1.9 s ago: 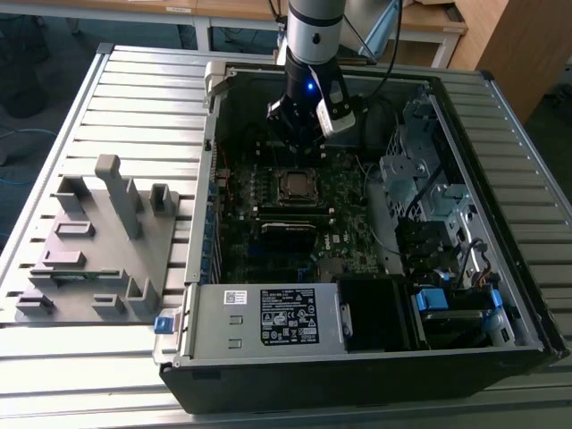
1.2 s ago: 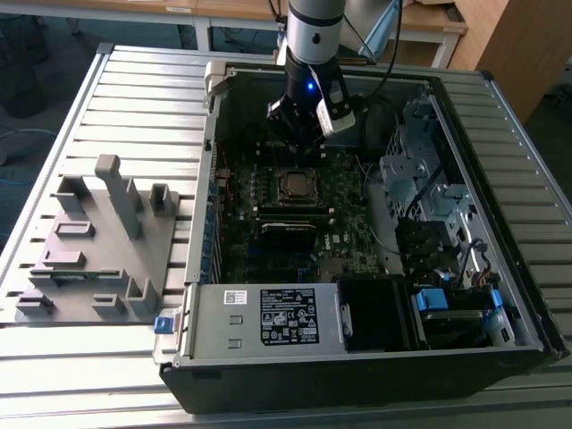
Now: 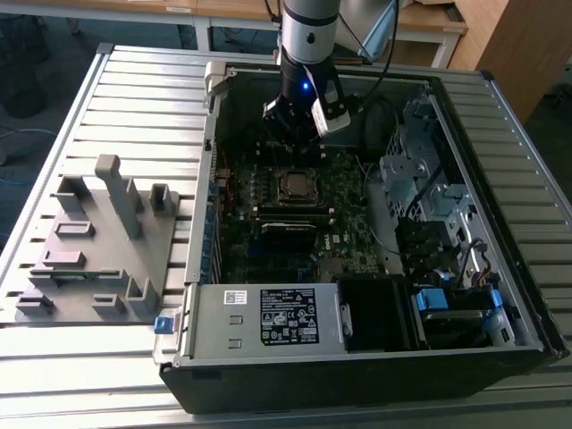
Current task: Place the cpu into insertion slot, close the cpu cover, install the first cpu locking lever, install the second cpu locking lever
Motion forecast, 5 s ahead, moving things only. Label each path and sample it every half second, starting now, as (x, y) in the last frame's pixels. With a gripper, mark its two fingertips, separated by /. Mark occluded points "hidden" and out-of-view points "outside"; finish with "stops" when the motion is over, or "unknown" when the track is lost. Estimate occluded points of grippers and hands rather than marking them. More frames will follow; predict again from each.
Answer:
black robot gripper: (293, 162)/(299, 161) (293, 161)/(299, 160) (293, 160)/(298, 159) (292, 158)/(297, 157) (286, 157)/(291, 156) (279, 157)/(284, 156) (274, 156)/(279, 156) stops

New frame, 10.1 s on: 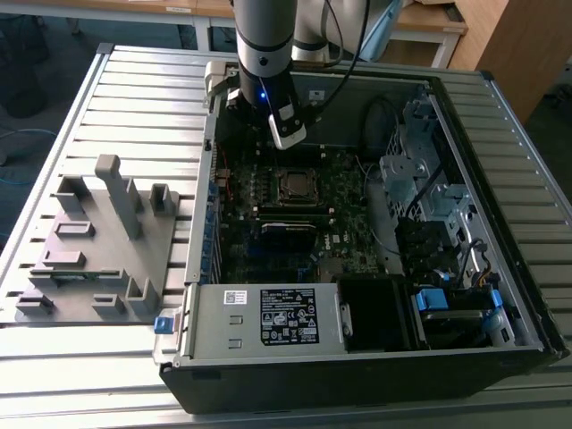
metal CPU locking lever: (274, 156) (275, 156) (277, 156) (280, 156) (285, 156) (290, 157) stops
black robot gripper: (262, 149)/(267, 148) (264, 149)/(269, 148) (267, 149)/(272, 148) (273, 148)/(278, 147) (280, 148)/(285, 147) (287, 148)/(293, 147) (293, 147)/(298, 147) (297, 148)/(302, 147) stops

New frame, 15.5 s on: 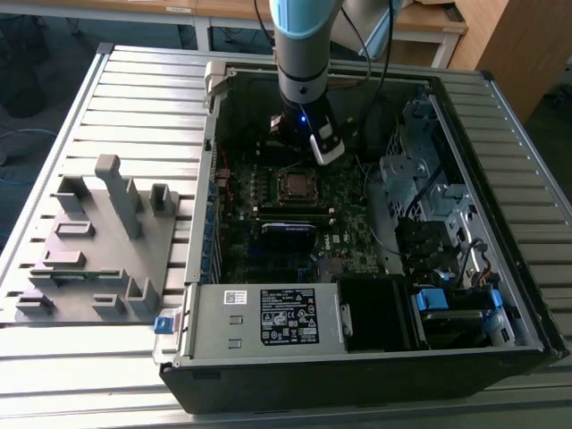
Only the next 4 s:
black robot gripper: (305, 160)/(310, 159) (305, 160)/(310, 159) (305, 161)/(310, 160) (305, 160)/(310, 159) (305, 155)/(310, 155) (303, 153)/(308, 153) (300, 153)/(306, 152) (296, 153)/(302, 152) (295, 153)/(300, 152)

